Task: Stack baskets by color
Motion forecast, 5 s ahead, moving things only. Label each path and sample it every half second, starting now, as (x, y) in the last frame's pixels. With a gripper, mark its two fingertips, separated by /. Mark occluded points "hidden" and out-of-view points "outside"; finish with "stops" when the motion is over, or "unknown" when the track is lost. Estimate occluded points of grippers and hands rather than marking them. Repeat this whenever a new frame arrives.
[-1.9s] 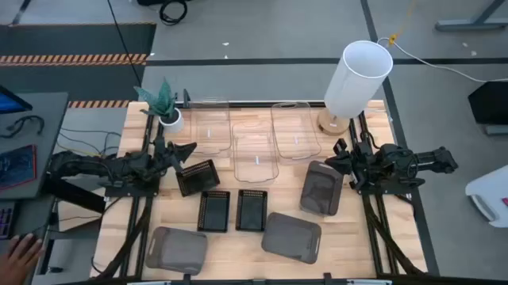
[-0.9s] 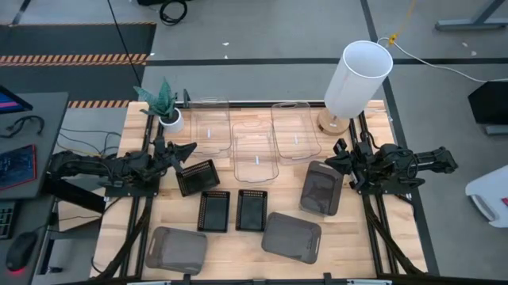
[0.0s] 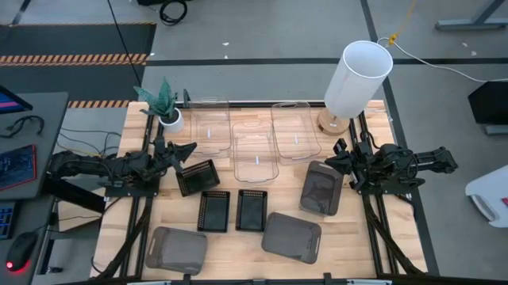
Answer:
robot's right gripper: (325, 160)/(325, 160) (325, 160)/(325, 160) (325, 160)/(325, 160) (325, 160)/(325, 160) (329, 154)/(329, 153) (336, 138)/(336, 138) (324, 145)/(324, 145) (305, 158)/(305, 158) (292, 169)/(293, 165) (292, 169)/(294, 165) (296, 173)/(298, 167)

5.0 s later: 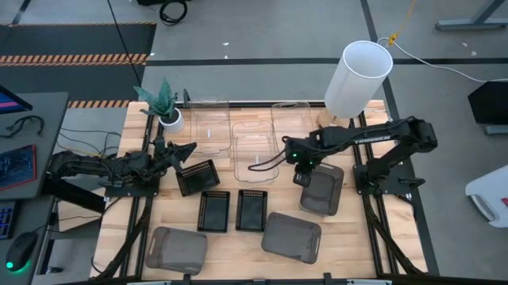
clear plastic basket: (295, 131) (295, 131) (295, 131) (295, 131) (295, 130) (294, 130) (294, 127) (294, 121) (289, 123) (272, 131) (263, 134)
robot's right gripper: (296, 173)/(298, 167) (297, 162)/(298, 152) (296, 161)/(296, 152) (293, 163)/(293, 154) (292, 162)/(292, 159) (291, 162)/(291, 162) (293, 160)/(293, 160) (290, 153)/(290, 153) (284, 154)/(284, 154) (271, 173)/(271, 173) (256, 173)/(256, 171)

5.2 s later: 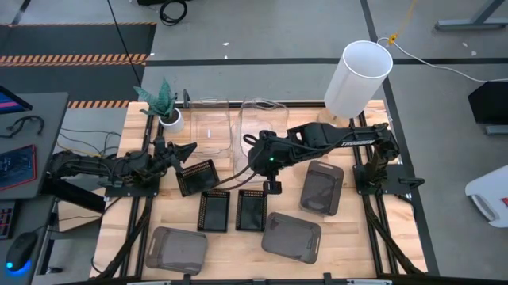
clear plastic basket: (263, 133) (249, 138) (258, 144) (265, 149) (267, 151) stops
clear plastic basket: (255, 151) (252, 151) (257, 151) (265, 152) stops
robot's left gripper: (196, 144)/(196, 145) (196, 144)/(196, 145) (196, 144)/(196, 145) (196, 144)/(196, 145) (196, 144)/(196, 145) (196, 145)/(196, 145) (196, 144)/(196, 145) (196, 145)/(196, 145) (193, 143)/(193, 144) (202, 149)/(203, 149) (216, 147)/(218, 149)
robot's right gripper: (253, 170)/(253, 168) (249, 174)/(249, 174) (257, 179)/(257, 179) (265, 182)/(265, 181) (265, 185)/(265, 180) (263, 177)/(263, 169) (246, 150)/(247, 142) (228, 133)/(230, 125) (224, 127)/(227, 120) (253, 98)/(255, 90) (281, 101)/(283, 93)

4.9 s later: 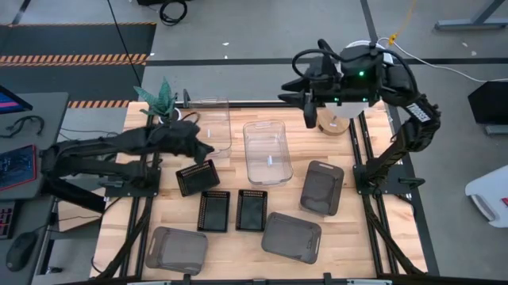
clear plastic basket: (210, 127) (210, 127) (210, 127) (210, 127) (209, 126) (211, 120) (224, 118) (241, 119) (267, 123) (271, 136) (265, 140)
robot's left gripper: (214, 148)/(215, 149) (219, 143)/(224, 150) (218, 148)/(220, 157) (218, 150)/(219, 157) (220, 153)/(220, 153) (220, 150)/(220, 150) (232, 137)/(232, 138) (253, 145)/(253, 145) (279, 149)/(279, 149) (281, 164)/(281, 164) (275, 172)/(275, 172)
robot's right gripper: (279, 96)/(281, 88) (283, 116)/(284, 107) (283, 119)/(284, 110) (284, 127)/(285, 118) (285, 132)/(286, 122) (285, 128)/(287, 119) (287, 125)/(290, 116) (304, 112)/(308, 103) (309, 109)/(312, 101) stops

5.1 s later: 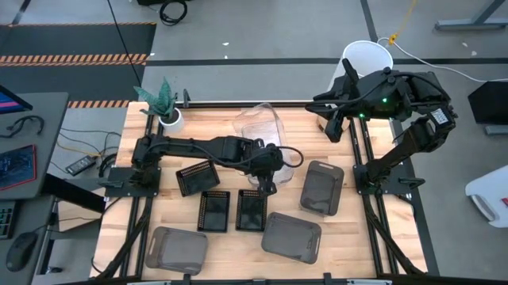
clear plastic basket: (268, 153) (267, 153) (266, 153) (265, 153) (263, 154) (259, 153) (250, 153) stops
clear plastic basket: (268, 154) (267, 154) (266, 154) (265, 154) (263, 154) (259, 154) (250, 153) stops
clear plastic basket: (264, 141) (262, 143) (262, 144) (262, 145) (261, 145) (256, 146) (246, 148) stops
robot's left gripper: (274, 172)/(274, 172) (270, 173)/(270, 174) (271, 167)/(274, 177) (272, 174)/(273, 182) (270, 178)/(270, 178) (259, 177)/(259, 177) (252, 174)/(252, 176) (244, 159)/(246, 170) (242, 166)/(241, 173) (243, 199)/(242, 204) (222, 227)/(222, 228)

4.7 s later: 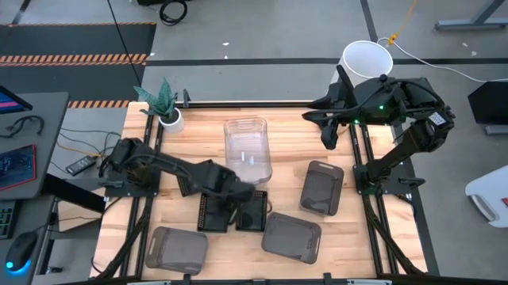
small black basket: (214, 211) (214, 211) (214, 211) (214, 209) (219, 208) (242, 214) (246, 213) (245, 210) stops
robot's left gripper: (231, 210)/(231, 213) (223, 233)/(223, 236) (225, 228)/(224, 241) (221, 228)/(221, 234) (226, 228)/(226, 228) (248, 240)/(248, 240) (253, 224)/(253, 224) (248, 223)/(248, 227) (236, 218)/(238, 227) (201, 213)/(201, 215) (189, 186)/(190, 189)
robot's right gripper: (302, 115)/(306, 107) (303, 118)/(306, 109) (303, 125)/(306, 115) (303, 126)/(306, 116) (303, 129)/(305, 119) (303, 130)/(305, 120) (306, 141)/(307, 131) stops

